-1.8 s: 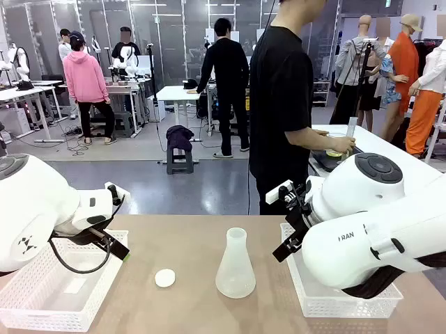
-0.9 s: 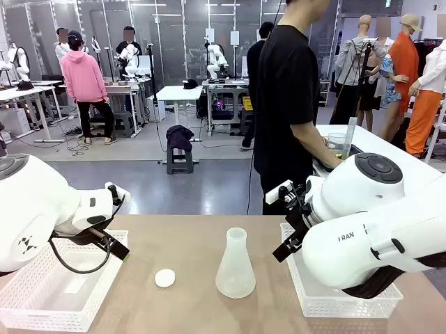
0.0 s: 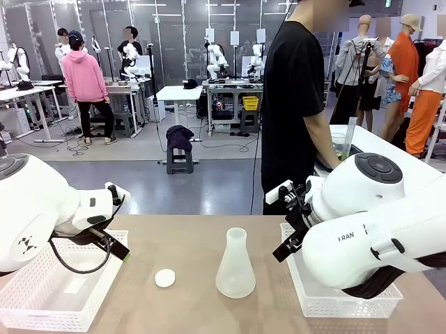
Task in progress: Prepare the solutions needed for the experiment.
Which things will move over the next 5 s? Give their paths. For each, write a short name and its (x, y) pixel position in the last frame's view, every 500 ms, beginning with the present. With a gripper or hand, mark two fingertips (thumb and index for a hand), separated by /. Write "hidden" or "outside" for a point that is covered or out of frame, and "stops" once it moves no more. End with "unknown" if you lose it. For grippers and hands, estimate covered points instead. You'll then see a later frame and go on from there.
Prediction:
plastic graduated cylinder: (348, 141) (348, 141) (348, 141) (348, 141) (348, 141) (348, 141) (337, 137) (305, 137) (253, 141) (207, 145) (185, 150)
clear plastic beaker: (336, 145) (336, 145) (336, 145) (336, 145) (336, 145) (336, 144) (334, 140) (323, 138) (290, 144) (252, 150) (233, 157)
left gripper: (128, 258)/(121, 255) (128, 258)/(121, 255) (148, 223)/(138, 221) (141, 207)/(136, 215) (135, 191)/(133, 208) (129, 178)/(131, 203) (130, 188)/(132, 210) (125, 193)/(128, 215) (118, 194)/(122, 218) stops
right gripper: (276, 258)/(283, 255) (276, 258)/(283, 255) (252, 234)/(265, 231) (255, 217)/(268, 225) (258, 200)/(271, 218) (260, 186)/(274, 212) (266, 199)/(283, 216) (301, 221)/(312, 221) (336, 229)/(340, 223) (355, 234)/(349, 222) (360, 230)/(343, 212)
hand on the left: (341, 171)/(342, 178) (341, 171)/(342, 178) (340, 171)/(341, 178) (344, 163)/(346, 170) (347, 156)/(351, 161) (350, 149)/(354, 154) (337, 144)/(341, 150) (306, 144)/(307, 152) (257, 145)/(256, 156) (213, 149)/(210, 160) (192, 154)/(185, 164)
hand on the right: outside outside outside outside outside (325, 136)/(331, 133) (323, 134)/(329, 132) (316, 130)/(323, 130) (289, 131)/(298, 137) (255, 136)/(264, 145) (236, 140)/(246, 150)

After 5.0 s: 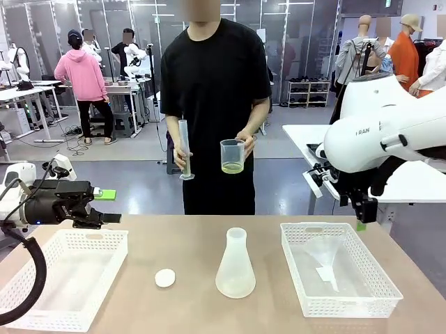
clear plastic funnel: (325, 259) (325, 259) (325, 259) (325, 259) (325, 259) (325, 259) (325, 259) (325, 257) (324, 253) (322, 246) (321, 233)
plastic graduated cylinder: (185, 150) (186, 169) (190, 180) (176, 186) (172, 192) (175, 195) (181, 194) (184, 192) (183, 191) (187, 190) (189, 189)
clear plastic beaker: (233, 157) (241, 176) (247, 191) (239, 196) (240, 191) (243, 192) (242, 197) (238, 201) (236, 200) (239, 198) (239, 198)
right gripper: (360, 230)/(343, 212) (348, 226)/(333, 208) (346, 232)/(331, 214) (340, 241)/(325, 225) (336, 246)/(320, 233) (335, 251)/(319, 238) (335, 252)/(322, 241) (334, 249)/(325, 242) (332, 244)/(329, 240) (330, 237)/(327, 234) (329, 224)/(326, 220)
hand on the left: (192, 154)/(185, 164) (193, 173)/(187, 183) (197, 184)/(191, 195) (184, 189)/(178, 202) (180, 194)/(176, 206) (182, 197)/(179, 209) (188, 193)/(185, 209) (191, 189)/(188, 207) (190, 189)/(187, 206) (194, 188)/(190, 205) (197, 187)/(194, 203)
hand on the right: (236, 140)/(246, 150) (245, 156)/(256, 166) (252, 168)/(263, 179) (244, 171)/(255, 181) (241, 167)/(253, 174) (243, 167)/(254, 174) (244, 173)/(255, 179) (243, 176)/(254, 184) (242, 176)/(253, 185) (245, 174)/(256, 183) (245, 172)/(256, 182)

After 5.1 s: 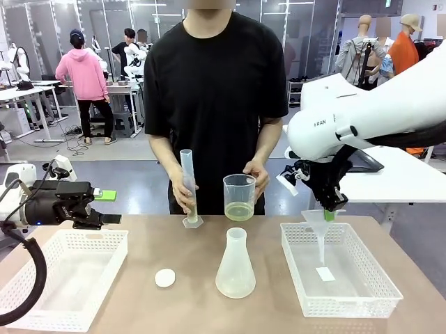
clear plastic funnel: (321, 230) (321, 210) (321, 205) (321, 200) (294, 189) (255, 184) (239, 187) (238, 195) (238, 204) (237, 214) (237, 220)
right gripper: (329, 221)/(326, 217) (330, 205)/(327, 202) (330, 201)/(327, 198) (330, 198)/(327, 194) (305, 188)/(302, 185) (267, 187)/(265, 183) (251, 191)/(249, 188) (250, 198)/(248, 195) (249, 208)/(247, 204) (247, 217)/(245, 214) (247, 224)/(244, 220)

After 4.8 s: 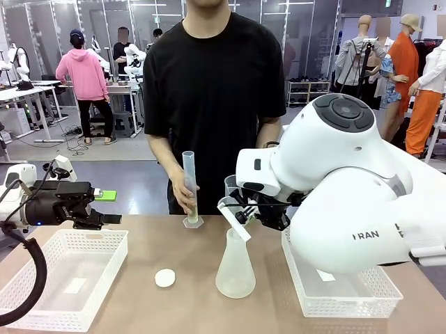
clear plastic beaker: (240, 198) (240, 197) (241, 197) (242, 198) (244, 198) (247, 197) (251, 196) (257, 192) (264, 187) stops
right gripper: (247, 222)/(245, 219) (246, 226)/(244, 222) (247, 230)/(244, 223) (251, 236)/(244, 221) (255, 241)/(244, 218) (256, 242)/(244, 218) (252, 238)/(241, 214) (261, 223)/(246, 198) (298, 215)/(289, 188) (308, 214)/(302, 187) (314, 215)/(316, 192)
hand on the left: (199, 188)/(195, 204) (200, 187)/(196, 203) (200, 187)/(196, 203) (200, 187)/(196, 203) (199, 187)/(196, 203) (198, 188)/(194, 204) (197, 187)/(193, 203) (194, 186)/(189, 201) (190, 181)/(187, 196) (192, 183)/(188, 199) (194, 184)/(188, 200)
hand on the right: (246, 173)/(258, 183) (246, 173)/(258, 183) (246, 173)/(258, 183) (247, 173)/(259, 183) (249, 173)/(260, 183) (251, 172)/(263, 182) (253, 170)/(266, 179) (258, 166)/(270, 175) (263, 162)/(276, 168) (265, 162)/(274, 165) (261, 164)/(271, 166)

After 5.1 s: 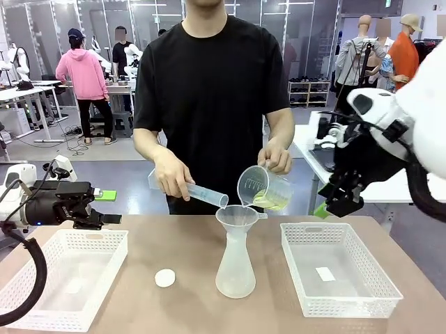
plastic graduated cylinder: (187, 190) (187, 187) (187, 186) (187, 184) (189, 180) (192, 177) (194, 178) (195, 183) (186, 187) (182, 189) (189, 187)
clear plastic beaker: (265, 189) (266, 191) (265, 190) (265, 189) (265, 187) (263, 188) (261, 190) (265, 186) (258, 193) (256, 199) (266, 196)
right gripper: (315, 215)/(319, 193) (324, 204)/(335, 208) (316, 190)/(324, 202) (320, 197)/(327, 212) (324, 208)/(330, 224) (323, 210)/(329, 227) (323, 211)/(328, 228) (323, 205)/(325, 225) stops
hand on the left: (194, 184)/(188, 200) (194, 180)/(187, 197) (194, 179)/(187, 195) (195, 177)/(188, 194) (198, 175)/(189, 192) (201, 173)/(191, 190) (203, 174)/(193, 190) (202, 176)/(194, 195) (193, 182)/(187, 201) (188, 186)/(184, 203) (193, 186)/(191, 200)
hand on the right: (261, 165)/(270, 167) (256, 168)/(266, 170) (252, 169)/(262, 169) (250, 170)/(258, 168) (245, 170)/(253, 168) (238, 171)/(244, 170) (235, 174)/(241, 172) (252, 163)/(260, 164) (256, 170)/(265, 175) (258, 176)/(268, 183) (263, 173)/(274, 177)

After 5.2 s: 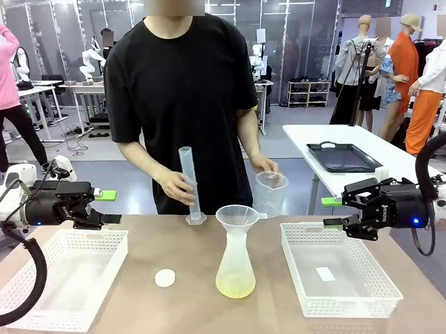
plastic graduated cylinder: (192, 186) (251, 172) (298, 209) (303, 220) stops
clear plastic beaker: (270, 195) (314, 200) (339, 230) (339, 239) stops
right gripper: (321, 202)/(323, 223) (293, 195)/(299, 211) (279, 193)/(287, 206) (282, 193)/(290, 204) (272, 195)/(281, 200) (261, 205)/(272, 205) (257, 206)/(268, 205) (253, 206)/(264, 205) (247, 206)/(258, 204) (240, 205)/(249, 202) (241, 212)/(250, 208)
hand on the left: (194, 186)/(194, 199) (251, 166)/(256, 178) (294, 203)/(297, 220) (290, 210)/(295, 222) (232, 205)/(231, 212) (162, 209)/(158, 216) (163, 211)/(158, 219) (163, 213)/(159, 221) stops
hand on the right: (265, 172)/(276, 174) (307, 181)/(321, 180) (324, 205)/(341, 208) (332, 210)/(351, 216) (304, 205)/(317, 212) (259, 208)/(264, 213) (260, 209)/(265, 214) (261, 210)/(267, 216) (263, 210)/(269, 218) stops

